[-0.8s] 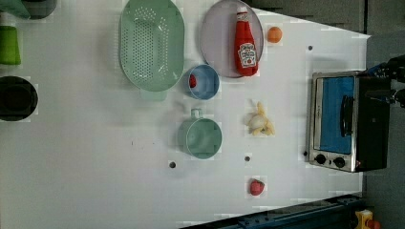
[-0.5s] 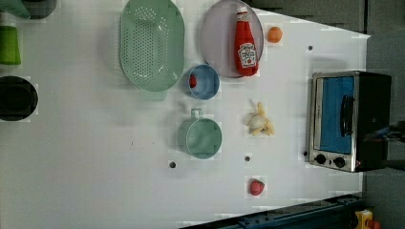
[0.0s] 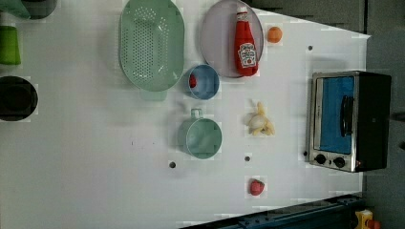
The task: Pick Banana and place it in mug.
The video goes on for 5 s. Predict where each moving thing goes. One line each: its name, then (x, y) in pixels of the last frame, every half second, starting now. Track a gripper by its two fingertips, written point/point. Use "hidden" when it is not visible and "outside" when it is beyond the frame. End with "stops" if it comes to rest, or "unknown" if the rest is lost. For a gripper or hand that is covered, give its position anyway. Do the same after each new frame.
peeled toy banana: (260, 121) (260, 121) (260, 121) (261, 124) (261, 124) (260, 117) (278, 116) (314, 118) (330, 121) (283, 137) (229, 146)
black robot gripper: (390, 116)/(400, 146) (319, 132)/(334, 153) (278, 128)/(289, 137) (264, 121)/(268, 123) (252, 125)/(256, 127) (255, 119)/(258, 121) (273, 119)/(277, 121) (308, 123)/(311, 125) (325, 128)/(328, 130) (277, 143)/(281, 145) (224, 152)/(229, 155)

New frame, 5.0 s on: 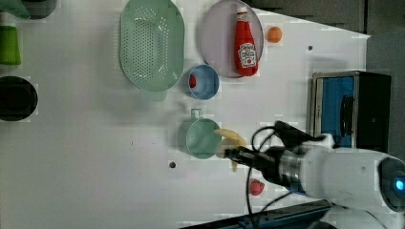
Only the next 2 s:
peeled toy banana: (230, 146) (217, 144) (206, 141) (202, 138) (202, 138)
black robot gripper: (225, 152)/(228, 155) (217, 144)/(231, 154) (218, 132)/(240, 149) (256, 115)/(278, 137) (301, 114)/(322, 140)

